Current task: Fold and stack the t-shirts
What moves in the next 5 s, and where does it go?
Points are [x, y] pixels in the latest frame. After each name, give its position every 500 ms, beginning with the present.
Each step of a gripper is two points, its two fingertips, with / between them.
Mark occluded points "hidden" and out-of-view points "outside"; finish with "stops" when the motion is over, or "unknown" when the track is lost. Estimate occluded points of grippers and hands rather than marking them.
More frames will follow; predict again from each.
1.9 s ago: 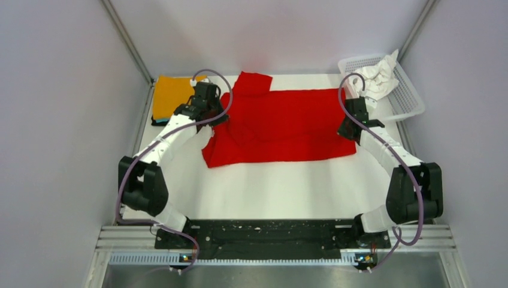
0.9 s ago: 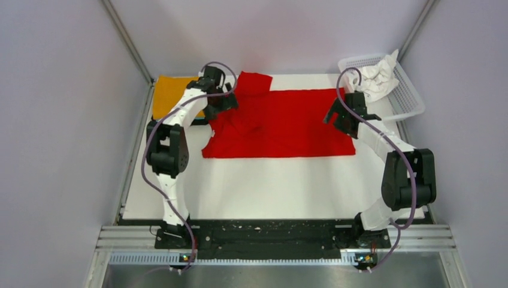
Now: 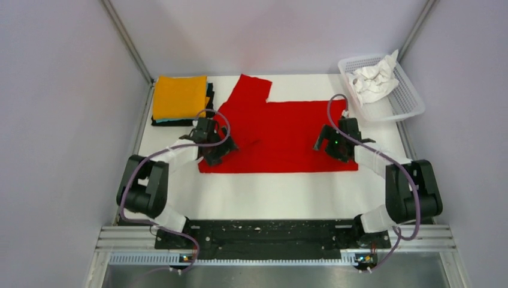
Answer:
red t-shirt: [277, 134] [277, 157] stops
robot's left gripper: [222, 162]/[239, 151] [213, 187]/[232, 175] [233, 173]/[242, 169] [240, 170]/[242, 168] [242, 165]/[243, 165] [251, 149]/[252, 149] [247, 131]/[266, 128] [234, 85]/[252, 79] [235, 88]/[251, 83] [239, 95]/[252, 89] [247, 98]/[251, 97]
robot's right gripper: [314, 148]/[333, 156] [317, 174]/[339, 181] [315, 159]/[337, 164] [317, 159]/[339, 164] [317, 159]/[339, 164] [319, 160]/[341, 165] [323, 157]/[346, 163] [323, 147]/[345, 153] stops

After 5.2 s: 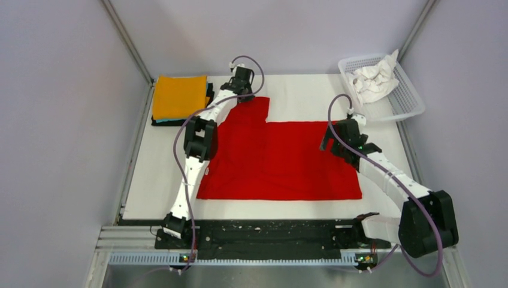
red t-shirt: [277, 157] [277, 157] [277, 157] [277, 157] [277, 157] [277, 158] [277, 158] [277, 160] [278, 163] [278, 166] [279, 168]
robot's left gripper: [248, 99]/[248, 99] [245, 101]/[245, 101] [248, 100]/[248, 100] [248, 99]/[248, 99] [248, 103]/[248, 103] [247, 104]/[247, 104] [248, 104]/[248, 104] [245, 112]/[245, 112] [244, 120]/[244, 120] [238, 127]/[238, 127] [234, 144]/[234, 144]
robot's right gripper: [325, 144]/[348, 151] [329, 119]/[349, 126] [333, 117]/[351, 123] [337, 120]/[348, 124] [342, 125]/[343, 125] [342, 129]/[342, 129] [340, 124]/[340, 124] [338, 127]/[339, 127] [340, 130]/[340, 131] [343, 136]/[343, 136] [345, 139]/[346, 139]

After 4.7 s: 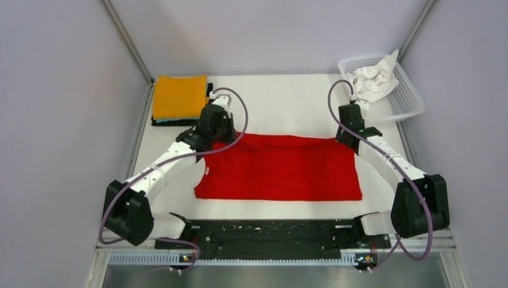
red t-shirt: [279, 167] [279, 169] [279, 169] [279, 169] [279, 166] [283, 152] [282, 141] stops
robot's left gripper: [236, 133]/[236, 133] [232, 146]/[232, 146] [227, 178]/[232, 177] [221, 168]/[242, 164] [232, 173]/[252, 167] [260, 118]/[276, 111] [279, 93]/[287, 80] [273, 90]/[282, 78] [256, 77]/[271, 68] [233, 173]/[252, 167] [238, 194]/[252, 191]
robot's right gripper: [344, 137]/[344, 137] [347, 138]/[348, 138] [347, 151]/[351, 152] [334, 146]/[357, 155] [312, 148]/[333, 154] [310, 152]/[329, 160] [274, 190]/[291, 186] [286, 193]/[304, 187] [289, 175]/[310, 172] [296, 195]/[314, 198] [296, 196]/[304, 199]

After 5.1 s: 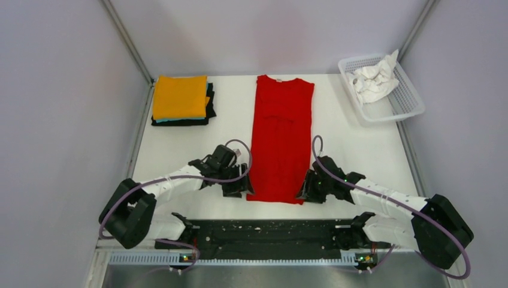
red t-shirt: [281, 140] [281, 140] [283, 146] [285, 141] [285, 129] stops
robot's left gripper: [242, 196]/[254, 193] [248, 201]/[251, 200] [248, 203]/[248, 203] [257, 186]/[257, 186] [262, 143]/[262, 143] [263, 120]/[263, 120] [251, 126]/[268, 120] [242, 147]/[259, 141] [249, 156]/[258, 152] [254, 158]/[255, 158] [255, 158]/[255, 158]
robot's right gripper: [297, 197]/[303, 199] [302, 200]/[303, 201] [305, 207]/[306, 207] [303, 194]/[303, 194] [304, 156]/[304, 157] [305, 133]/[305, 133] [300, 124]/[317, 132] [303, 139]/[322, 147] [304, 154]/[321, 163] [304, 157]/[321, 165] [309, 165]/[312, 166]

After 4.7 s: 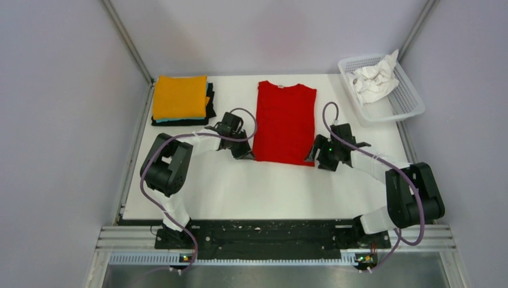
red t-shirt: [285, 123] [282, 130] [280, 135] [279, 138] [279, 134] [280, 130] [281, 129] [282, 129] [283, 128] [267, 123] [230, 108]
robot's left gripper: [255, 158]/[255, 158] [254, 160]/[254, 160] [242, 169]/[242, 169] [242, 134]/[242, 134] [248, 112]/[248, 112] [250, 108]/[251, 107] [238, 114]/[255, 108] [247, 126]/[261, 123] [266, 124]/[267, 124] [246, 118]/[246, 118] [212, 95]/[212, 95]
robot's right gripper: [305, 160]/[318, 166] [310, 167]/[310, 167] [310, 175]/[311, 175] [313, 138]/[313, 138] [315, 118]/[316, 118] [312, 117]/[312, 117] [310, 108]/[326, 116] [318, 110]/[336, 117] [325, 118]/[344, 123] stops

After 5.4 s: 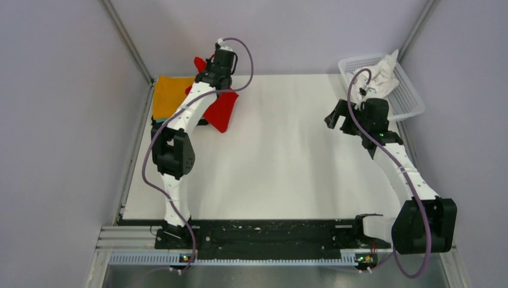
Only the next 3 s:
red t-shirt: [213, 96] [204, 89] [196, 82] [187, 88] [180, 93] stops
robot's left gripper: [203, 81]/[203, 81] [198, 68]/[198, 68] [184, 65]/[184, 65] [162, 78]/[162, 78] [144, 79]/[166, 78] [159, 88]/[181, 79] [195, 148]/[214, 139]
robot's right gripper: [326, 119]/[347, 124] [327, 118]/[347, 123] [327, 119]/[347, 124] [328, 121]/[349, 127] [328, 122]/[349, 128] [332, 121]/[353, 127] [333, 138]/[354, 146]

